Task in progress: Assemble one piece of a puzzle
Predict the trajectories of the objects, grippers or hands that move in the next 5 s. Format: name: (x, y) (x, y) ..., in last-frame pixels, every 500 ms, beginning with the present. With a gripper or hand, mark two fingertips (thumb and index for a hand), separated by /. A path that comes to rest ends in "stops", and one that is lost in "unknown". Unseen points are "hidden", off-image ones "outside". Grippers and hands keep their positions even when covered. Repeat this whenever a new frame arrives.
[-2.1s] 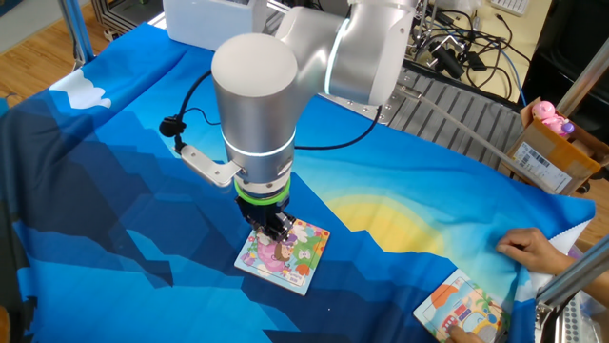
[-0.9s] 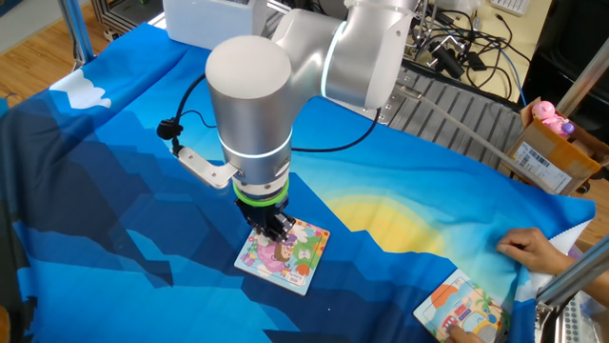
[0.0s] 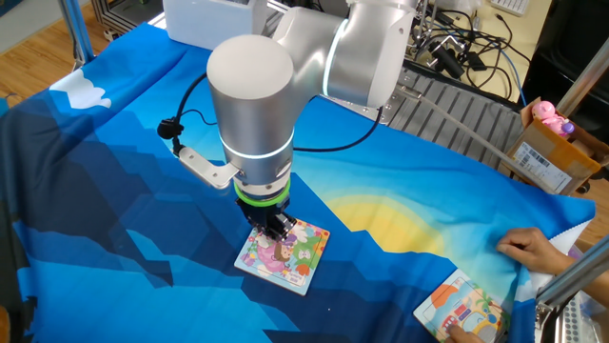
gripper: (272, 240)/(264, 234) (280, 246)/(258, 230) (278, 246)/(260, 232) (272, 241)/(267, 237) (269, 239)/(269, 239) (274, 245)/(262, 236) (283, 250)/(261, 233) (281, 252)/(259, 235) (281, 254)/(259, 236) (276, 250)/(263, 240) (274, 249)/(265, 242)

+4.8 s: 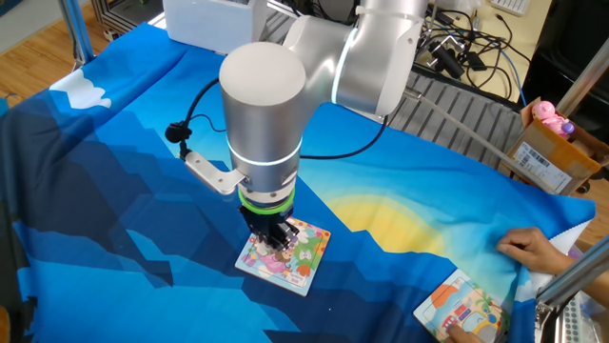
hand on the left: (445, 341)/(448, 328) (445, 341)/(448, 328) (445, 341)/(448, 328) (396, 323)/(390, 313) (312, 285)/(295, 279) (296, 274)/(276, 270) (308, 275)/(295, 276) (306, 275)/(292, 277) (297, 267)/(281, 266) (292, 253)/(281, 248) (288, 242)/(281, 233)
gripper: (275, 250)/(264, 241) (273, 250)/(264, 242) (273, 249)/(264, 242) (273, 250)/(264, 243) (273, 250)/(264, 242) (270, 251)/(261, 245) (276, 258)/(254, 240) (275, 255)/(253, 238) (270, 250)/(247, 233) (265, 245)/(242, 229) (262, 244)/(238, 228)

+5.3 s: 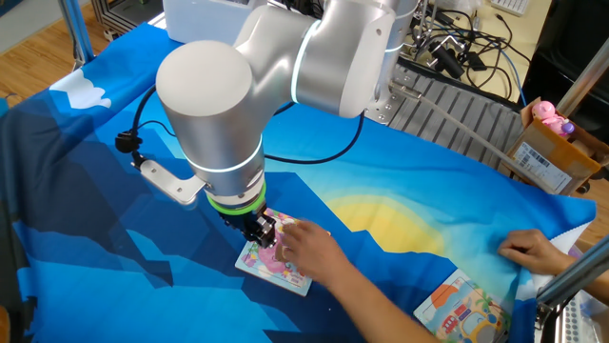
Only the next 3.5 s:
gripper: (262, 244)/(239, 228) (263, 245)/(239, 228) (263, 245)/(239, 229) (263, 245)/(240, 228) (263, 245)/(240, 229) (263, 245)/(240, 229) (262, 243)/(242, 231) (254, 239)/(251, 238)

